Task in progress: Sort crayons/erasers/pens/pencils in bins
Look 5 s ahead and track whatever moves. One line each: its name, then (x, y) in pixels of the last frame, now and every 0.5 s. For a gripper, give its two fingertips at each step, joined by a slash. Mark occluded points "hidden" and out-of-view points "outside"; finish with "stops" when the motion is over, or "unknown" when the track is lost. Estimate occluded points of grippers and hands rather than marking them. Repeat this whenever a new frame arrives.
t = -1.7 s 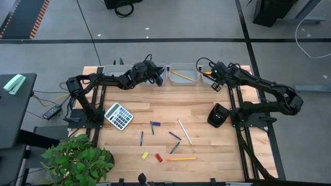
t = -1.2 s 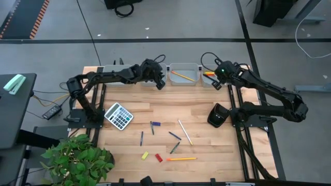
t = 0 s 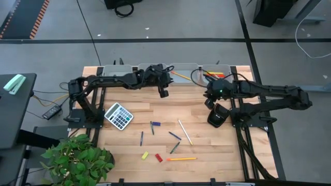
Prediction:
robot's left gripper: (172, 79)/(173, 80) (173, 76)/(173, 77) (167, 74)/(167, 75) (166, 72)/(166, 72) (164, 72)/(164, 73) (160, 73)/(160, 73) (157, 90)/(157, 91) (157, 106)/(157, 107) (162, 106)/(162, 107) (160, 111)/(159, 112) (150, 117)/(148, 119)
robot's right gripper: (203, 95)/(205, 93) (197, 102)/(198, 100) (192, 108)/(193, 105) (189, 109)/(190, 107) (186, 110)/(187, 107) (187, 121)/(188, 118) (187, 126)/(188, 124) (179, 127)/(180, 124) (177, 134)/(177, 131) (177, 137)/(177, 134) (177, 132)/(177, 129)

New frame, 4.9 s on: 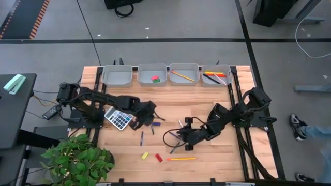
robot's left gripper: (150, 118)/(149, 120) (150, 126)/(147, 128) (153, 126)/(149, 127) (153, 125)/(149, 126) (153, 124)/(149, 126) (151, 126)/(151, 127) (152, 126)/(151, 127) (148, 117)/(148, 117) (152, 123)/(151, 126) (153, 129)/(153, 130) (156, 126)/(156, 128)
robot's right gripper: (178, 135)/(178, 131) (179, 129)/(179, 126) (181, 130)/(181, 127) (182, 130)/(182, 127) (182, 130)/(182, 127) (182, 130)/(182, 127) (184, 129)/(184, 126) (185, 124)/(185, 121) (185, 124)/(185, 120) (185, 125)/(185, 121) (180, 111)/(180, 108)

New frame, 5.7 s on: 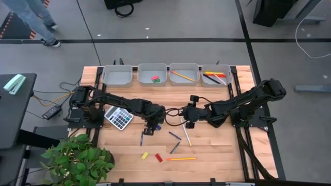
blue eraser: (157, 126) (157, 126) (157, 126) hidden hidden hidden hidden hidden (160, 120) stops
robot's left gripper: (157, 123)/(157, 125) (158, 122)/(157, 124) (157, 122)/(156, 125) (153, 124)/(152, 128) (152, 125)/(151, 128) (152, 126)/(152, 127) (152, 124)/(152, 125) (149, 116)/(149, 116) (147, 124)/(146, 125) (144, 130)/(143, 131) (145, 127)/(144, 129)
robot's right gripper: (182, 111)/(182, 107) (183, 109)/(183, 106) (186, 102)/(188, 99) (187, 103)/(188, 99) (187, 103)/(188, 100) (187, 103)/(188, 100) (187, 103)/(189, 100) (189, 104)/(191, 100) (191, 105)/(192, 102) stops

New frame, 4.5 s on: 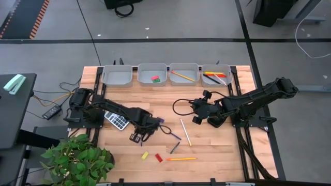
robot's left gripper: (144, 130)/(143, 131) (145, 127)/(144, 129) (145, 125)/(144, 127) (145, 122)/(143, 126) (145, 126)/(144, 129) (146, 128)/(145, 131) stops

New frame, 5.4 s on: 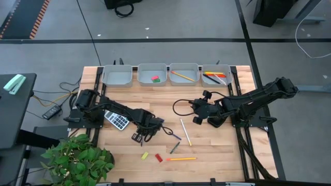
robot's left gripper: (146, 130)/(145, 132) (146, 130)/(145, 131) (145, 125)/(144, 126) (144, 111)/(144, 112) (138, 96)/(138, 97) (131, 83)/(131, 84) (123, 74)/(124, 75) (123, 74)/(124, 75) (123, 72)/(124, 73) (121, 74)/(122, 75) (122, 76)/(123, 77)
robot's right gripper: (191, 106)/(192, 103) (191, 106)/(192, 103) (192, 107)/(193, 104) (192, 109)/(193, 105) (193, 109)/(194, 105) (193, 101)/(194, 98) (192, 83)/(194, 80) (187, 78)/(188, 75) (189, 70)/(190, 67) (192, 58)/(194, 56) (189, 60)/(191, 57)

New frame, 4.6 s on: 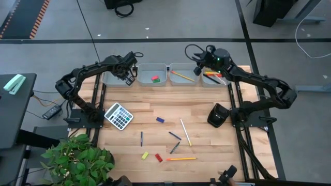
robot's left gripper: (122, 75)/(123, 75) (122, 76)/(124, 78) (128, 69)/(132, 72) (156, 65)/(158, 68) (172, 61)/(174, 64) (177, 69)/(178, 72) (177, 71)/(177, 74) (176, 74)/(176, 76) stops
robot's right gripper: (192, 57)/(194, 54) (189, 60)/(191, 57) (187, 60)/(188, 58) (189, 69)/(191, 67) (208, 69)/(211, 67) (219, 75)/(223, 72) (218, 81)/(222, 78) (218, 83)/(222, 80) (219, 82)/(222, 81) (221, 80)/(221, 80) (220, 77)/(220, 77)

